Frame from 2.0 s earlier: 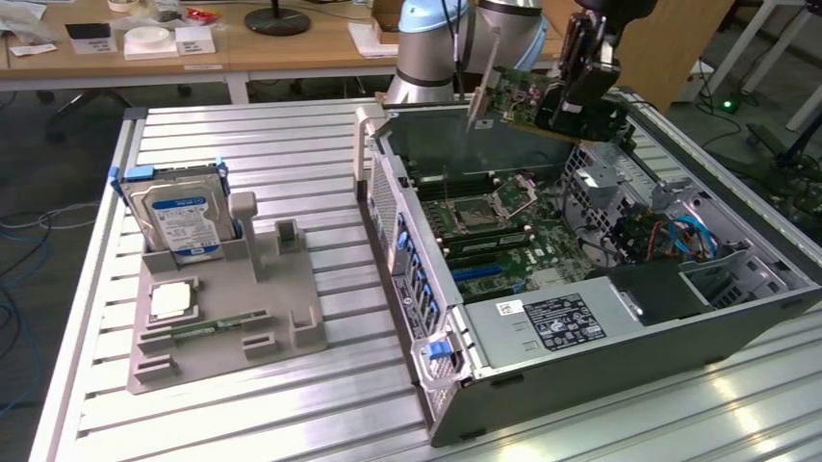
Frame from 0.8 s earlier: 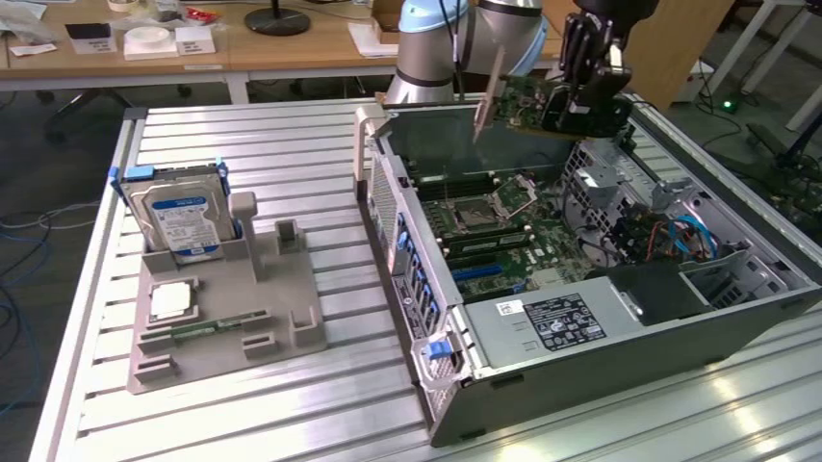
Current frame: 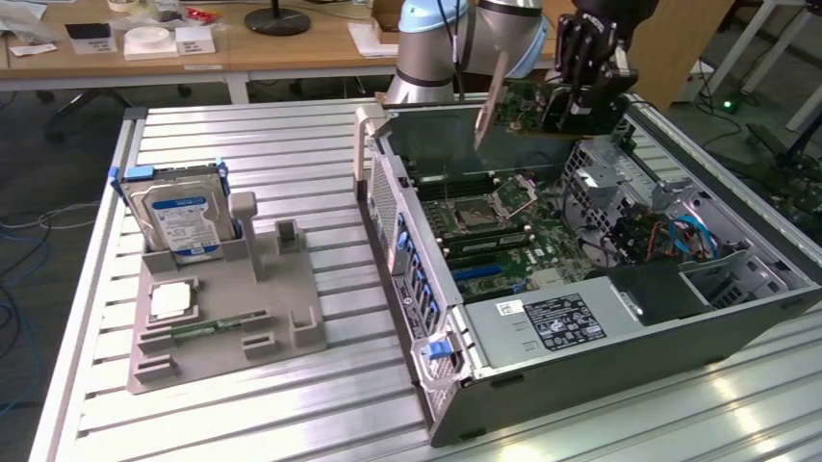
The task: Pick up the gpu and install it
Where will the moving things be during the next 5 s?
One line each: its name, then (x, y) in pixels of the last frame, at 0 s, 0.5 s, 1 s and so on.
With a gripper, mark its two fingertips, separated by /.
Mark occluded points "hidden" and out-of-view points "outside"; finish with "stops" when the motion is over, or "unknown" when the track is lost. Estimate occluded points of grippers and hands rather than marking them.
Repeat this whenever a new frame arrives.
graphics card: (555, 108) (554, 109) (554, 112) (553, 115) (552, 118) (551, 122) (550, 127) (547, 134) (544, 141) (541, 147) (538, 152)
gripper: (560, 120)/(566, 130) (559, 120)/(566, 130) (558, 122)/(565, 132) (559, 126)/(565, 135) (559, 128)/(565, 138) (557, 131)/(564, 140) (554, 137)/(561, 147) (552, 143)/(559, 153) (549, 149)/(555, 158) (546, 154)/(553, 164) (544, 159)/(550, 169)

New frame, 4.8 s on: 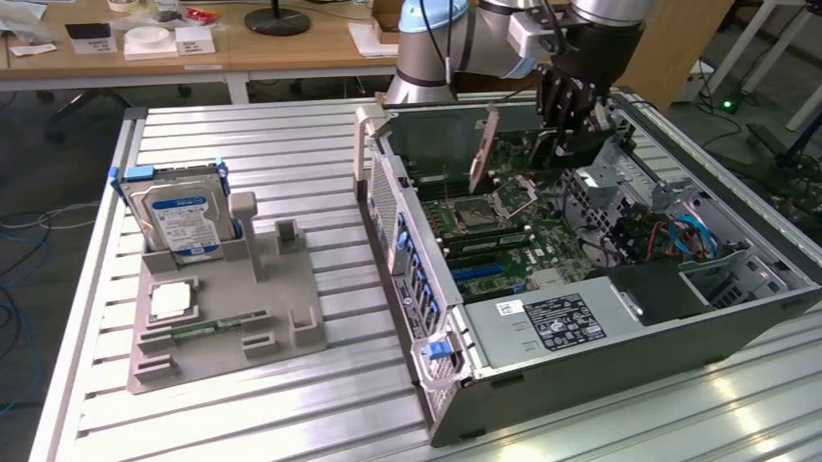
graphics card: (539, 150) (537, 154) (535, 158) (533, 163) (532, 167) (530, 172) (528, 176) (526, 180) (524, 185) (522, 189) (519, 193)
gripper: (545, 157)/(551, 167) (543, 161)/(549, 171) (541, 164)/(548, 174) (541, 165)/(547, 175) (540, 171)/(546, 181) (541, 177)/(547, 188) (535, 181)/(541, 192) (530, 187)/(536, 197) (534, 194)/(540, 205) (532, 196)/(538, 206) (529, 200)/(535, 210)

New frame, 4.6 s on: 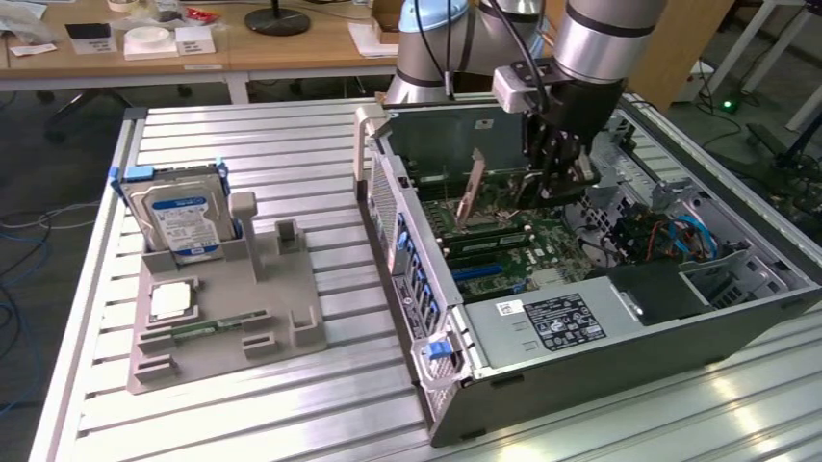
graphics card: (521, 190) (519, 194) (516, 199) (513, 203) (510, 207) (506, 212) (502, 217) (499, 220) (495, 225) (494, 228) (492, 231)
gripper: (531, 196)/(537, 207) (528, 200)/(535, 211) (526, 206)/(533, 216) (524, 211)/(530, 222) (523, 215)/(528, 225) (514, 219)/(519, 230) (511, 222)/(516, 233) (510, 224)/(516, 234) (507, 227)/(512, 237) (505, 230)/(511, 240) (501, 232)/(506, 243)

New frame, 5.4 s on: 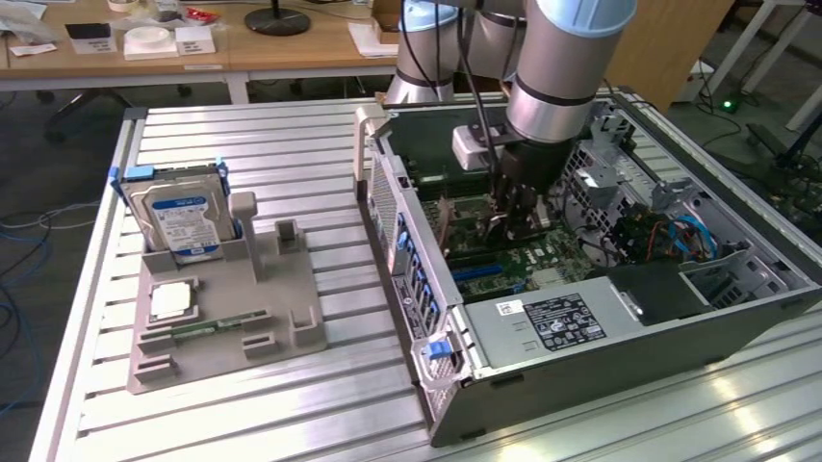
graphics card: (489, 234) (486, 238) (484, 241) (482, 243) (480, 245) (478, 248) (477, 250) (476, 253) (475, 255) stops
gripper: (500, 235)/(505, 246) (495, 238)/(500, 249) (494, 242)/(499, 253) (491, 245)/(496, 256) (489, 248)/(494, 259) (486, 250)/(491, 261) (483, 252)/(489, 263) (482, 253)/(487, 264) stops

